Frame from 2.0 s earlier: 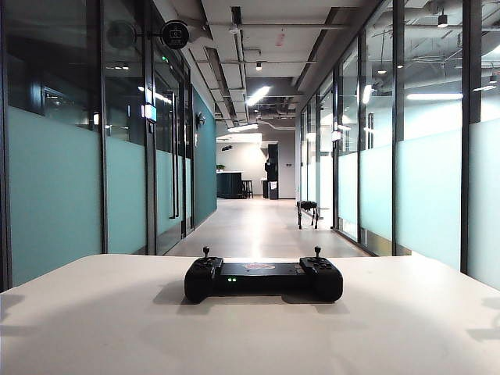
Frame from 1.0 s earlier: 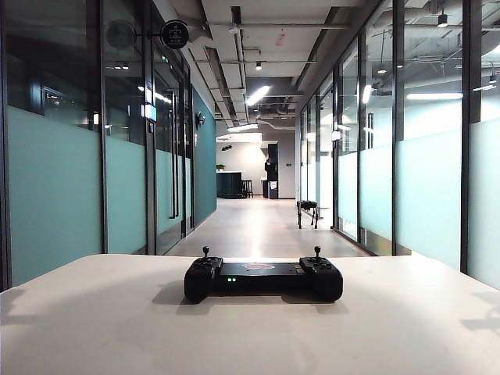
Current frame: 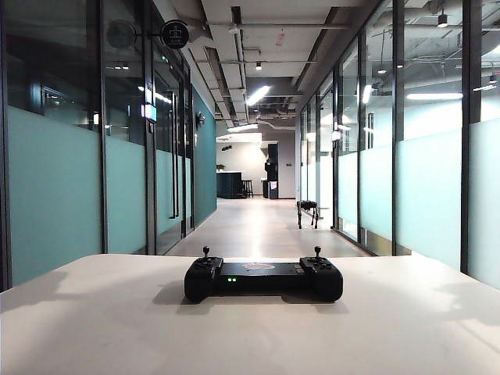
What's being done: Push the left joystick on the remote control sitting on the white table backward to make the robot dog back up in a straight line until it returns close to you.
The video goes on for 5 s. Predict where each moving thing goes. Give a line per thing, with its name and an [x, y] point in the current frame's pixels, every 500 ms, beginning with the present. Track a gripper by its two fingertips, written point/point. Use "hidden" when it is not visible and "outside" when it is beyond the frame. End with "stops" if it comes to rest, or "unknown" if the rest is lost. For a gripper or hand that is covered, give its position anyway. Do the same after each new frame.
robot's left gripper: outside [21, 98]/[21, 98] [44, 125]/[44, 125] [64, 127]/[64, 127] [103, 135]/[103, 135] [123, 144]/[123, 144] [134, 153]/[134, 153] stops
robot's right gripper: outside [484, 77]/[486, 77] [458, 102]/[459, 102] [429, 126]/[430, 126] [408, 137]/[409, 137] [381, 167]/[382, 167] [338, 206]/[339, 206] [315, 243]/[333, 242] [307, 237]/[348, 237] [297, 258]/[345, 257] [306, 265]/[353, 265]

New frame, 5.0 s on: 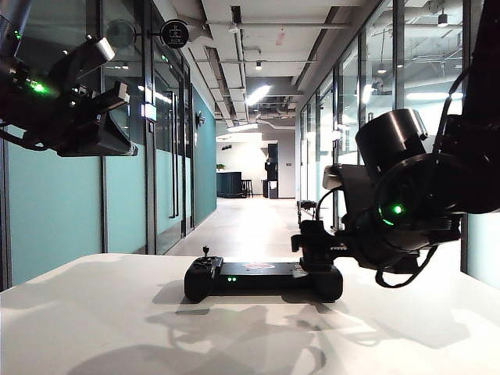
robot's left gripper: [137, 152]/[137, 152] [137, 152]/[137, 152] [137, 152]/[137, 152] [137, 152]/[137, 152] [137, 152]/[137, 152] [137, 152]/[137, 152] [138, 152]/[138, 152] [138, 151]/[138, 151] [143, 173]/[143, 173] [166, 192]/[166, 192] [199, 217]/[199, 217]
robot's right gripper: [306, 265]/[353, 265] [294, 268]/[340, 268] [294, 272]/[338, 271] [301, 280]/[345, 279] [293, 279]/[335, 279] [302, 280]/[330, 280] [302, 280]/[326, 280] [307, 277]/[331, 277] [310, 275]/[335, 274] [315, 273]/[340, 272] [315, 273]/[339, 272]

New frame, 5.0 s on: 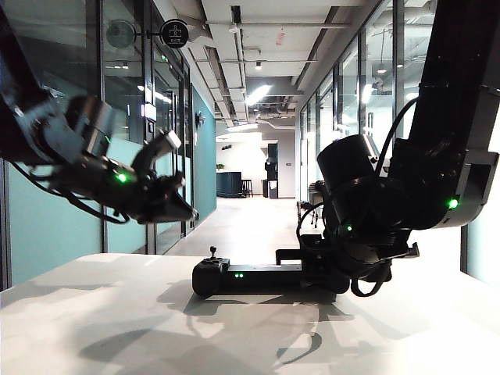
robot's left gripper: [199, 217]/[199, 217] [213, 234]/[213, 234] [222, 241]/[222, 241] [223, 249]/[223, 249] [230, 245]/[230, 245] [229, 251]/[229, 251] [229, 254]/[229, 254] [228, 254]/[228, 254] [228, 253]/[228, 253] [230, 251]/[230, 251] [234, 250]/[234, 250]

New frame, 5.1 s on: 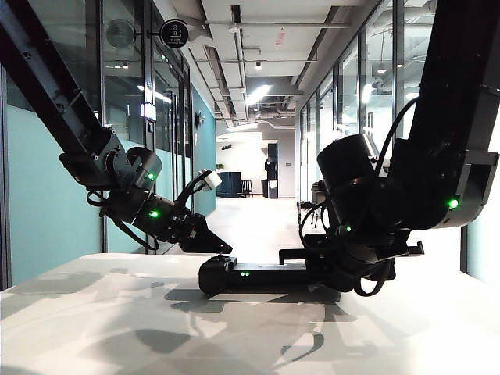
black robot dog: [308, 210] [308, 210] [308, 210] [308, 210] [308, 210] [309, 211] [310, 212] [312, 214] [315, 217] [318, 219] [322, 223]

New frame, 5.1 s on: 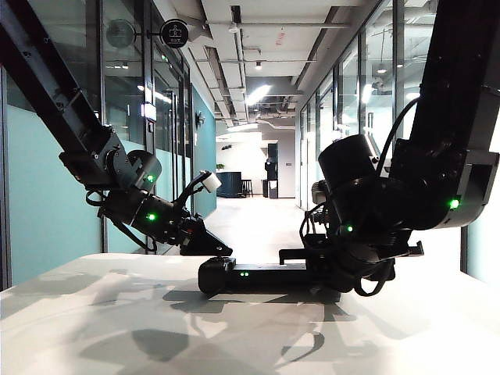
black robot dog: [323, 223] [327, 226] [334, 231] [340, 235] hidden hidden hidden [378, 253] stops
robot's left gripper: [233, 255]/[233, 255] [233, 255]/[233, 255] [233, 255]/[233, 255] [233, 255]/[233, 255] [233, 254]/[233, 254] [233, 254]/[233, 254] [232, 253]/[232, 253] [210, 225]/[210, 225] [197, 164]/[197, 164] [191, 140]/[191, 140] [179, 101]/[179, 101]
robot's right gripper: [320, 271]/[343, 270] [320, 271]/[343, 270] [320, 271]/[343, 270] [320, 271]/[343, 270] [320, 271]/[343, 270] [320, 271]/[343, 270] [320, 271]/[343, 270] [320, 271]/[343, 270] [314, 271]/[348, 269] [315, 266]/[348, 263] [337, 242]/[351, 241]

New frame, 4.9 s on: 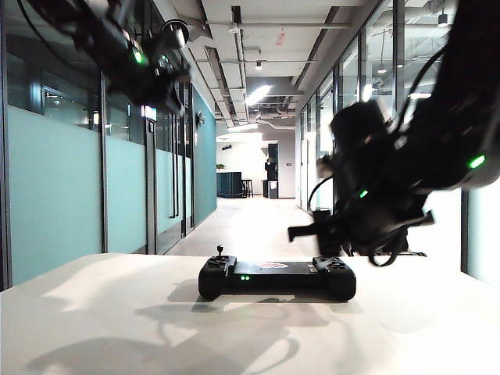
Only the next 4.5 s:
robot's left gripper: [182, 111]/[182, 111] [155, 61]/[155, 61] [125, 13]/[125, 13] [61, 13]/[61, 13] outside outside outside stops
robot's right gripper: [325, 250]/[353, 248] [361, 213]/[362, 212] [362, 169]/[363, 169] [365, 145]/[366, 145] [372, 121]/[373, 121] [377, 98]/[379, 98] [384, 90]/[386, 91] [403, 74]/[404, 74] [449, 92]/[450, 92] outside

